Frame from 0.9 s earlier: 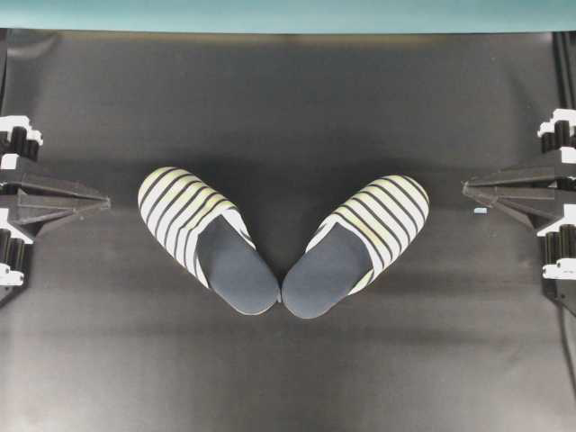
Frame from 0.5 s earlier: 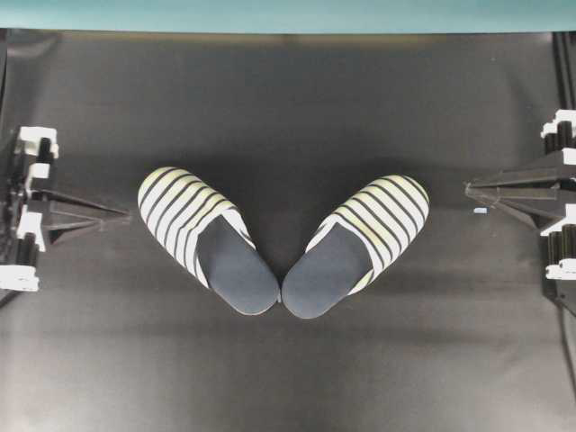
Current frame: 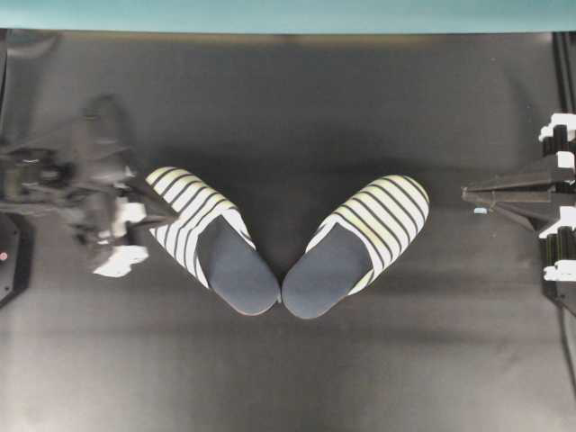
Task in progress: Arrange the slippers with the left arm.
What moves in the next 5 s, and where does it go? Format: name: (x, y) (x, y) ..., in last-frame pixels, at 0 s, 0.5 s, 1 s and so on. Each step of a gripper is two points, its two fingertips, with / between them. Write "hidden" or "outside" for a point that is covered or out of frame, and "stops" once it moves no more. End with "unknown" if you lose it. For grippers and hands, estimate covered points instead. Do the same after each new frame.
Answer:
striped slipper: (207, 239) (207, 239) (207, 239) (204, 240) (211, 228) (233, 218) (244, 218) (247, 220) stops
robot's left gripper: (170, 206)/(171, 211) (197, 187)/(218, 231) (194, 189)/(220, 235) (195, 192)/(213, 228) (216, 187)/(217, 193) (244, 175)/(244, 181) (255, 181)/(256, 187) (252, 183)/(253, 189) (253, 183)/(254, 189) (243, 164)/(255, 218) (333, 193)/(311, 252)

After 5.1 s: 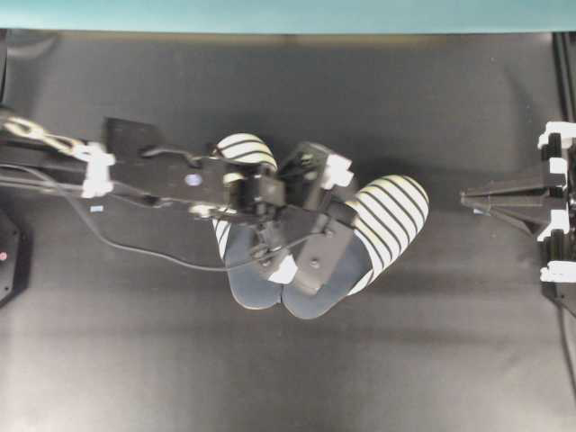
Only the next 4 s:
striped slipper: (357, 245) (357, 245) (356, 240) (348, 222) (330, 203) (318, 201) (313, 212) (311, 224) (311, 237)
robot's left gripper: (357, 193)/(329, 250) (387, 202)/(356, 248) (373, 214)/(371, 219) (367, 158)/(368, 164) (325, 141)/(327, 146) (317, 159)/(319, 164) (308, 177)/(310, 183) (313, 192)/(315, 197) (314, 203)/(316, 209)

